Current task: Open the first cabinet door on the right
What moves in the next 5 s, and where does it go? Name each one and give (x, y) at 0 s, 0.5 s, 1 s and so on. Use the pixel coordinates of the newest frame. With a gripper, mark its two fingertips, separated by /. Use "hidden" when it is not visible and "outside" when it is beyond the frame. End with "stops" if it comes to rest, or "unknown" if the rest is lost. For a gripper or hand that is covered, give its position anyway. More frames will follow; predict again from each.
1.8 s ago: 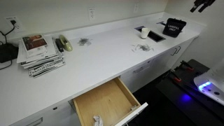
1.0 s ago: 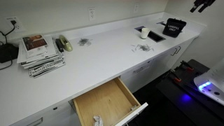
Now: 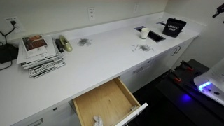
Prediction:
gripper: (223, 22)/(213, 17) (221, 36)/(211, 30) (220, 36)/(211, 31) (222, 44)/(214, 37) (214, 46)/(211, 38) (199, 49)/(198, 43) (193, 53)/(193, 48) (192, 53)/(192, 48) (185, 53)/(186, 49) (182, 53)/(184, 50) (181, 52)/(183, 48)

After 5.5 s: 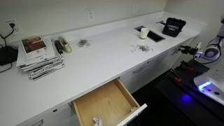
white cabinet door with metal handle: (175, 57) (175, 57) (175, 57) (177, 58) (181, 59) (186, 60) (190, 60) (192, 61) stops
gripper: (178, 50)/(181, 47) (178, 49)/(179, 47) (178, 49)/(178, 48) (183, 51)/(183, 51) (190, 54)/(190, 54) (197, 57)/(197, 56) (206, 58)/(206, 58) (210, 60)/(209, 57) outside/(221, 52) outside outside/(220, 45)

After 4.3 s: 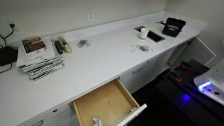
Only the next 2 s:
gripper: outside outside/(223, 47) outside/(217, 43) outside/(218, 35) outside/(220, 33)

